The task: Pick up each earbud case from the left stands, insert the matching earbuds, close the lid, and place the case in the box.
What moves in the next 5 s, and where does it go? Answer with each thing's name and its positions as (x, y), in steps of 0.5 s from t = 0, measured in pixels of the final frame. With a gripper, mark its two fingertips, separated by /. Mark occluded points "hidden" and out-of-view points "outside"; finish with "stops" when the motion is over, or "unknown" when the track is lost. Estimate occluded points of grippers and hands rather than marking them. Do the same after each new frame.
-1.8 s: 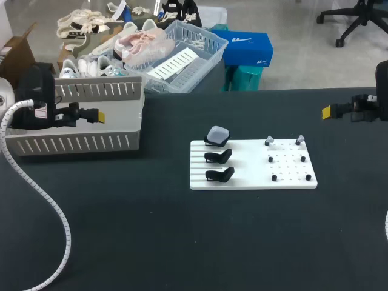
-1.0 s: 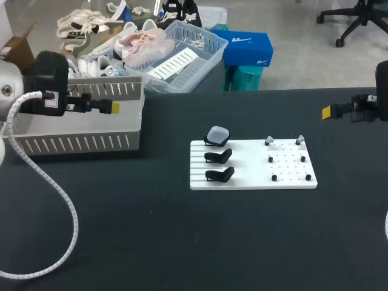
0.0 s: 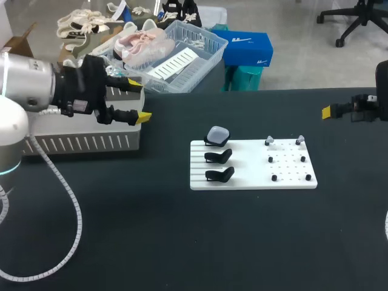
robot's left gripper: (140, 90)/(149, 116) (161, 102)/(164, 129) (185, 107)/(187, 134) (199, 110)/(200, 135) (204, 118)/(206, 140) (207, 122)/(212, 142) (210, 126)/(214, 146) (209, 130)/(213, 147) (210, 132)/(213, 143) stops

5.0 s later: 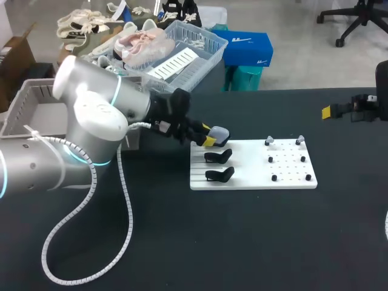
lavender earbud case: (218, 135) (218, 134) (216, 125) (214, 116) (214, 100) (218, 102) (222, 102) (225, 102) (225, 103) (225, 102) (224, 100)
robot's left gripper: (211, 134)/(214, 143) (212, 135)/(215, 141) (213, 133)/(214, 138) (210, 121)/(212, 126) (208, 102)/(210, 108) (211, 103)/(213, 109) (217, 104)/(219, 111) (220, 101)/(222, 108) (220, 104)/(222, 111) (220, 107)/(222, 114) (218, 103)/(220, 110)
robot's right gripper: (325, 115)/(351, 118) (325, 115)/(351, 118) (325, 115)/(351, 118) (325, 115)/(351, 118) (315, 114)/(341, 113) (279, 104)/(303, 100) (253, 107)/(274, 101) (237, 106)/(257, 101) (235, 104)/(254, 99) (237, 100)/(256, 95) (251, 97)/(272, 92)

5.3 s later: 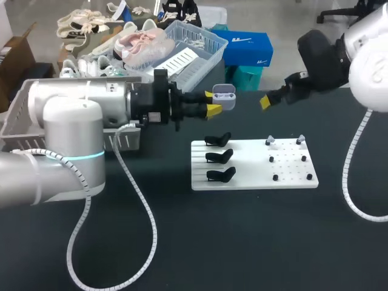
lavender earbud case: (224, 98) (229, 104) (235, 110) stops
robot's left gripper: (220, 100)/(221, 108) (226, 105)/(228, 114) (231, 112)/(233, 120) stops
robot's right gripper: (264, 105)/(287, 100) (276, 120)/(303, 113) (279, 124)/(307, 117) (288, 132)/(317, 123) (302, 140)/(332, 129) (303, 146)/(334, 134) (299, 145)/(326, 131) (299, 142)/(312, 135) (299, 144)/(311, 139) (298, 143)/(308, 140) (300, 142)/(307, 139)

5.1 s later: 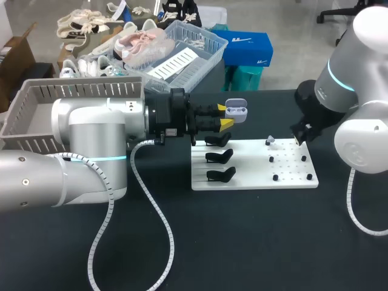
lavender earbud: hidden hidden hidden hidden hidden hidden hidden (286, 111) (274, 108) (265, 102) (254, 96)
robot's right gripper: (300, 142)/(307, 140) (301, 141)/(306, 140) (301, 138)/(305, 136) (292, 132)/(296, 130) (286, 124)/(290, 121) (287, 124)/(291, 122) (289, 119)/(295, 117) (288, 113)/(294, 114) (273, 110)/(280, 112) (265, 102)/(272, 104) (253, 97)/(259, 100)

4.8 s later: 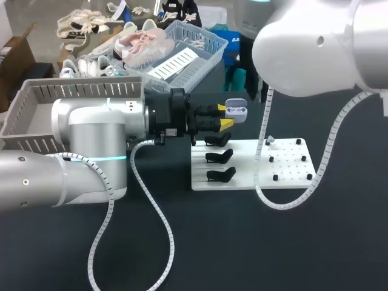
lavender earbud: (258, 97) (249, 94) (243, 99) (242, 102) (241, 104) (241, 105) (241, 106) (241, 107) stops
robot's right gripper: (258, 98)/(265, 101) (249, 96)/(255, 98) (243, 100)/(249, 102) (242, 104)/(248, 107) (241, 105)/(246, 108) (242, 106)/(247, 108) (241, 107)/(246, 109) (241, 107)/(247, 110) (241, 110)/(246, 113) (238, 110)/(247, 113) (239, 103)/(248, 107)

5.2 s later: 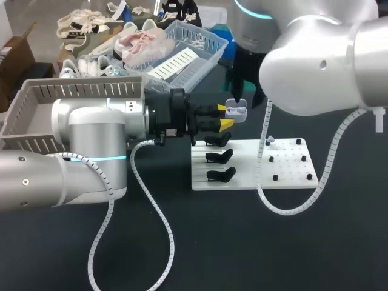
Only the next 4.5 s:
robot's right gripper: (242, 101)/(254, 106) (251, 106)/(265, 110) (267, 128)/(281, 130) (271, 139)/(285, 140) (271, 144)/(285, 146) (269, 146)/(282, 148) (266, 140)/(278, 142) (266, 141)/(278, 144) (266, 142)/(276, 144) (268, 142)/(275, 144)

